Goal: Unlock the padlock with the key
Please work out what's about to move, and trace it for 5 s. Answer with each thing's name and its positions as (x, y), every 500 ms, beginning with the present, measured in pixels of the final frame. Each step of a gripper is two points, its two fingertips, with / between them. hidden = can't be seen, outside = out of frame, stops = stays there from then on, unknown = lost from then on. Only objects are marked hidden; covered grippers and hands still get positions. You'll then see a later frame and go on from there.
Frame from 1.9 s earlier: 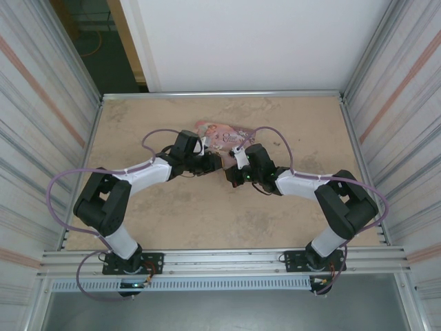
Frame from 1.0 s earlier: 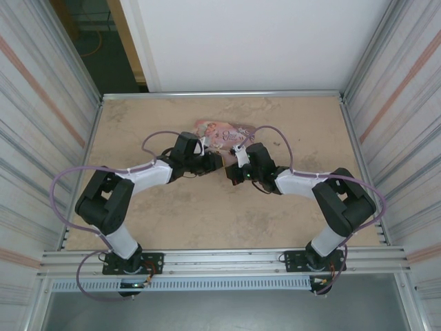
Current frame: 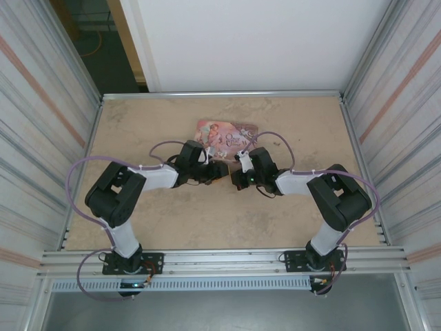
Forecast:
pink illustrated tin box: (226, 143) (226, 145) (225, 147) (224, 149) (222, 152) stops
small blue padlock: hidden (227, 172) (226, 173) (223, 175) (219, 179) (218, 180) stops
small silver key: hidden (232, 177) (231, 178) (227, 181) (223, 185) stops
robot's left gripper: (223, 177)/(230, 174) (211, 174)/(219, 171) (196, 182)/(205, 176) (197, 183)/(204, 175) (204, 184)/(210, 176) (209, 186)/(213, 179) (214, 188)/(216, 181) (217, 185)/(219, 179) (220, 181)/(221, 176) (221, 179)/(221, 177) (218, 181)/(218, 179)
robot's right gripper: (231, 176)/(231, 176) (232, 177)/(232, 177) (230, 181)/(230, 181) (226, 184)/(226, 184) (222, 187)/(222, 188) (222, 187)/(222, 187) (222, 187)/(222, 187) (222, 187)/(222, 187) (222, 187)/(222, 187) (222, 186)/(223, 187) (226, 181)/(233, 181)

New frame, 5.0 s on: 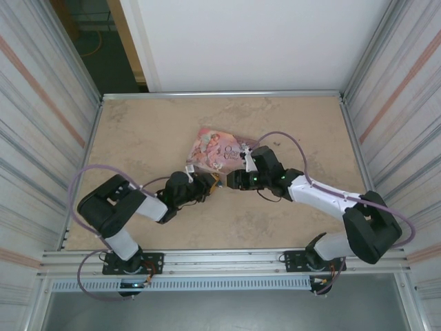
robot's left gripper: (218, 181)/(218, 180) (216, 184)/(217, 183) (216, 185)/(216, 184) (215, 186)/(216, 184) (215, 186)/(216, 184) (215, 186)/(216, 184) (215, 186)/(216, 184) (215, 185)/(215, 184) (214, 185)/(215, 183) (214, 184)/(215, 182) (213, 189)/(216, 182)
robot's right gripper: (226, 181)/(233, 181) (230, 175)/(239, 169) (230, 187)/(237, 175) (225, 192)/(229, 181) (221, 195)/(224, 185) (219, 194)/(220, 187) (217, 191)/(218, 188) (217, 190)/(217, 189) (217, 189)/(217, 188) (217, 187)/(218, 187) (224, 189)/(224, 189)

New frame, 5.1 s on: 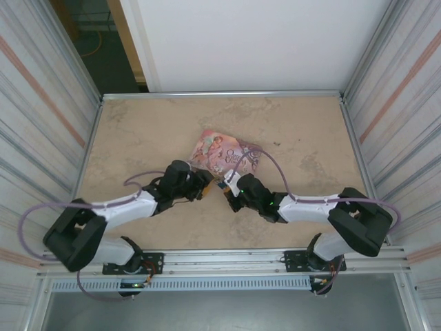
pink illustrated tin box: (224, 157) (231, 160) (233, 158) (234, 157) (235, 156) (235, 155) (236, 154) (236, 155) (235, 156) (230, 156) (223, 154)
small blue padlock: (221, 184) (233, 184) (238, 183) (239, 182) (240, 182) (240, 182) (240, 181) (238, 183) (234, 184) (235, 182) (237, 177)
small silver key: hidden (242, 188) (244, 188) (245, 187) (245, 187) (245, 187) (245, 186) (240, 188) (233, 190) (234, 187) (236, 182)
robot's left gripper: (210, 187)/(215, 179) (192, 163)/(203, 158) (186, 160)/(200, 156) (195, 158)/(207, 154) (204, 158)/(213, 155) (204, 157)/(212, 155) (205, 157)/(212, 154) (205, 157)/(211, 154) (204, 159)/(210, 156) (201, 165)/(207, 163) (201, 172)/(208, 169)
robot's right gripper: (226, 190)/(226, 190) (240, 189)/(240, 189) (244, 189)/(244, 189) (244, 190)/(244, 190) (244, 190)/(244, 190) (244, 189)/(244, 189) (244, 189)/(244, 189) (244, 189)/(245, 189) (246, 189)/(252, 189) (242, 175)/(249, 175) (238, 163)/(246, 163)

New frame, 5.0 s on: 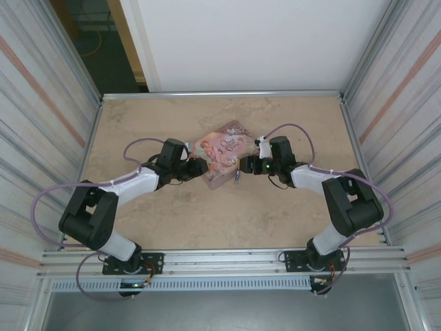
small silver key: (236, 182) (234, 183) (233, 184) (233, 184) (233, 184) (230, 184) (228, 183) (227, 183) (228, 183) (229, 185) (232, 186)
robot's left gripper: (201, 172)/(208, 169) (195, 175)/(204, 171) (195, 165)/(201, 162) (216, 167)/(220, 165) (217, 171)/(221, 169) (216, 173)/(220, 171) stops
robot's right gripper: (238, 163)/(246, 163) (246, 162)/(255, 162) (245, 169)/(254, 168) (239, 174)/(246, 172) (233, 174)/(240, 172) (230, 177)/(236, 175) (228, 176)/(233, 173) (229, 175)/(233, 173) (231, 176)/(233, 175) (233, 176)/(234, 175) (235, 176)/(235, 176)

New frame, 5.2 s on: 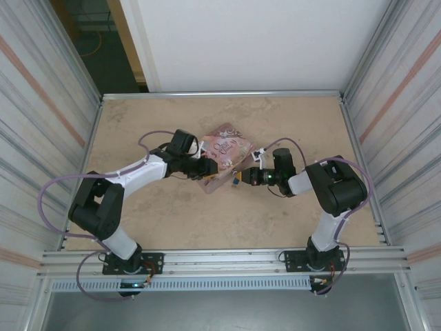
pink illustrated tin box: (220, 157) (217, 158) (214, 159) (212, 159) (210, 157) (208, 155) stops
small blue padlock: (236, 180) (235, 176) (234, 171) (235, 168) (239, 170) (244, 172) (247, 176) (248, 190) (248, 205) (249, 212) (249, 214)
small silver key: (234, 186) (232, 182) (231, 177) (231, 174) (236, 176) (242, 179) (246, 183) (248, 197) (248, 212) (249, 219) (249, 221)
robot's left gripper: (215, 174)/(219, 173) (219, 178)/(223, 176) (219, 177)/(223, 176) (218, 178)/(222, 177) (208, 173)/(212, 170) (203, 169)/(209, 166) (192, 160)/(200, 157) (166, 166)/(181, 164) (159, 176)/(177, 173) stops
robot's right gripper: (237, 175)/(237, 175) (237, 174)/(237, 174) (236, 168)/(236, 168) (236, 162)/(236, 163) (243, 160)/(243, 160) (247, 163)/(247, 163) (250, 172)/(251, 172) (251, 186)/(251, 186) (249, 200)/(249, 199) (250, 206)/(250, 206) (249, 209)/(249, 209)

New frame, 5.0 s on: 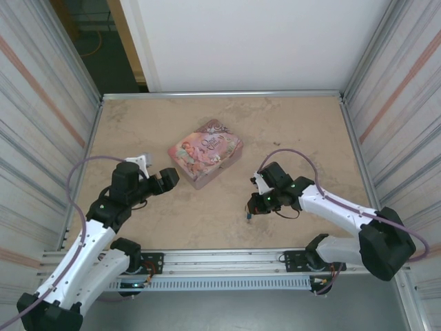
robot's left gripper: (160, 178)/(177, 173) (161, 180)/(178, 174) (161, 180)/(178, 174) (159, 179)/(177, 173) (153, 175)/(172, 171) (136, 167)/(160, 164) (117, 161)/(145, 157) (115, 165)/(141, 160) (120, 166)/(145, 162) (125, 164)/(149, 161) (129, 159)/(153, 158)
robot's right gripper: (249, 209)/(249, 209) (245, 211)/(245, 211) (243, 210)/(243, 210) (243, 207)/(247, 207) (251, 194)/(259, 193) (267, 173)/(283, 172) (286, 164)/(309, 166) (300, 164)/(323, 168) (299, 157)/(321, 162) (298, 155)/(319, 159) (293, 151)/(315, 152)

